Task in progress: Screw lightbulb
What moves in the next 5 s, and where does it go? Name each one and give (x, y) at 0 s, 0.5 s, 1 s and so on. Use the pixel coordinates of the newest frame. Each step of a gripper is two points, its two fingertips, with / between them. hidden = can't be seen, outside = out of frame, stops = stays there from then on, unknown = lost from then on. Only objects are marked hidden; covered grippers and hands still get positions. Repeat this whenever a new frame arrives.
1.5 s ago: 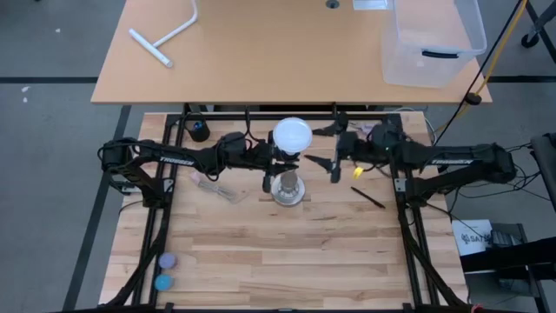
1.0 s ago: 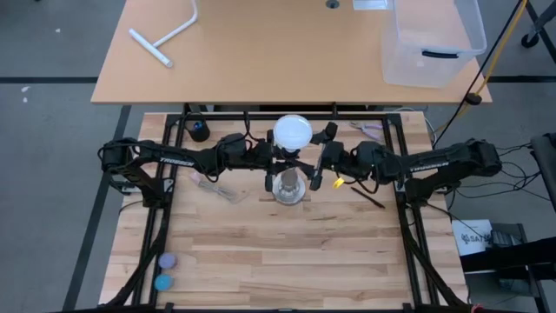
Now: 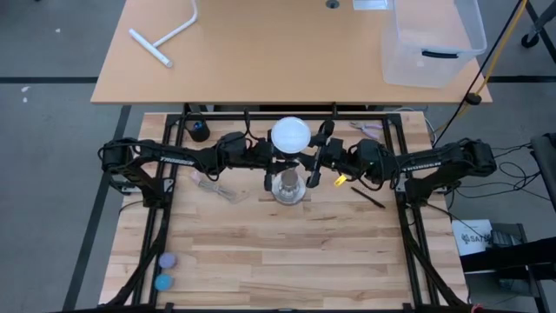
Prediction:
robot's right gripper: (288, 146)/(290, 137) (288, 144)/(289, 135) (288, 148)/(286, 139) (293, 149)/(290, 140) (293, 144)/(290, 137) (292, 155)/(286, 136) (295, 156)/(293, 136) (296, 165)/(299, 146) (295, 163)/(302, 146) (287, 160)/(295, 142) (278, 149)/(287, 131)

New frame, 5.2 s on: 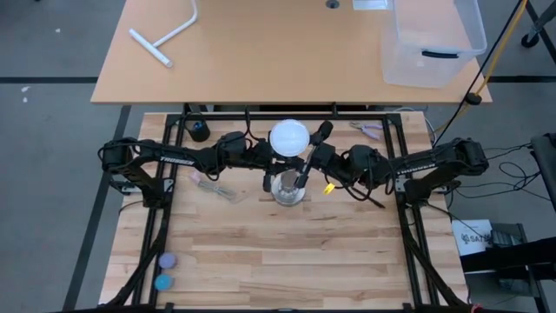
robot's right gripper: (280, 146)/(287, 133) (277, 149)/(280, 138) (280, 150)/(278, 139) (284, 148)/(281, 138) (284, 150)/(281, 139) (289, 161)/(283, 135) (306, 152)/(307, 126) (283, 156)/(292, 132) (280, 146)/(289, 129) (277, 147)/(281, 136) (277, 153)/(276, 142)

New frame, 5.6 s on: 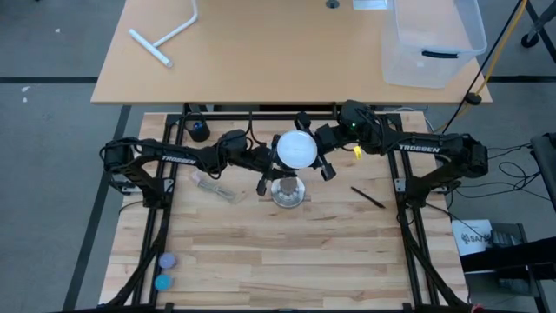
white light bulb: (296, 150) (293, 147) (290, 144) (293, 135) (290, 123) (288, 123) (287, 126) (285, 131) (288, 136) (290, 139) (291, 140)
robot's left gripper: (296, 178)/(294, 183) (296, 178)/(294, 183) (296, 176)/(295, 180) (297, 162)/(297, 167) (296, 152)/(297, 156) (296, 152)/(297, 156) (296, 153)/(297, 157) (297, 160)/(297, 164) (297, 168)/(297, 172) (296, 173)/(295, 178) (296, 175)/(295, 179)
robot's right gripper: (288, 167)/(283, 156) (289, 172)/(280, 155) (307, 153)/(304, 129) (302, 148)/(307, 127) (295, 147)/(302, 127) (281, 142)/(290, 123) (283, 134)/(288, 124) (282, 140)/(285, 129) (287, 144)/(285, 133) (289, 148)/(286, 136) (291, 154)/(287, 140)

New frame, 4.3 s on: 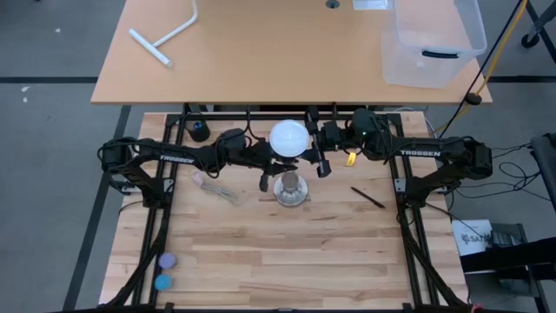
white light bulb: (289, 139) (291, 140) (292, 141) (292, 140) (290, 130) (288, 124) (288, 130) (291, 136) (292, 132) (299, 133) (305, 126)
robot's left gripper: (297, 172)/(296, 176) (296, 175)/(295, 179) (296, 175)/(295, 179) (296, 172)/(296, 176) (296, 154)/(297, 159) (294, 147)/(295, 151) (295, 150)/(296, 154) (297, 167)/(296, 171) (295, 174)/(294, 178) (292, 185)/(290, 189) (294, 180)/(292, 186)
robot's right gripper: (288, 145)/(286, 134) (292, 154)/(288, 142) (292, 157)/(286, 138) (306, 158)/(303, 134) (292, 153)/(296, 131) (274, 140)/(283, 119) (278, 133)/(283, 122) (281, 147)/(280, 136) (283, 141)/(281, 131) (288, 145)/(285, 135) (295, 134)/(296, 124)

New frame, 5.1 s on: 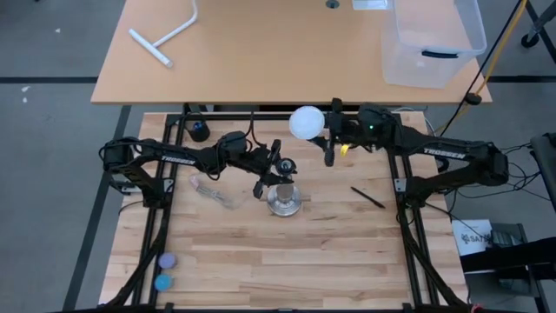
white light bulb: (307, 124) (314, 143) (320, 159) (319, 162) (318, 162) (319, 165) (319, 171) (316, 177) (313, 182) stops
robot's left gripper: (295, 178)/(292, 186) (296, 168)/(293, 178) (290, 154)/(286, 169) (291, 151)/(289, 168) (290, 163)/(287, 179) (277, 163)/(276, 180) (259, 171)/(261, 186) (247, 168)/(250, 174) (235, 165)/(235, 165) (233, 168)/(233, 168) (223, 168)/(223, 168)
robot's right gripper: (300, 135)/(301, 125) (313, 150)/(315, 142) (318, 169)/(321, 162) (315, 172)/(319, 166) (313, 171)/(317, 165) (313, 177)/(316, 171) (315, 183)/(318, 178) (315, 190)/(318, 184) (309, 192)/(312, 187) stops

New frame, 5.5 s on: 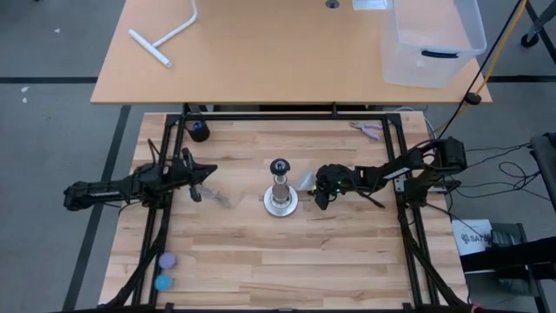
white light bulb: (310, 183) (310, 183) (310, 183) (310, 183) (310, 183) (304, 184) (300, 184) stops
robot's right gripper: (308, 194)/(310, 188) (308, 194)/(310, 188) (308, 194)/(310, 188) (308, 194)/(310, 188) (308, 194)/(310, 188) (306, 197)/(309, 187) (307, 194)/(311, 182) (320, 183)/(320, 168) (341, 169)/(341, 168) (353, 163)/(353, 163) (349, 173)/(349, 173)

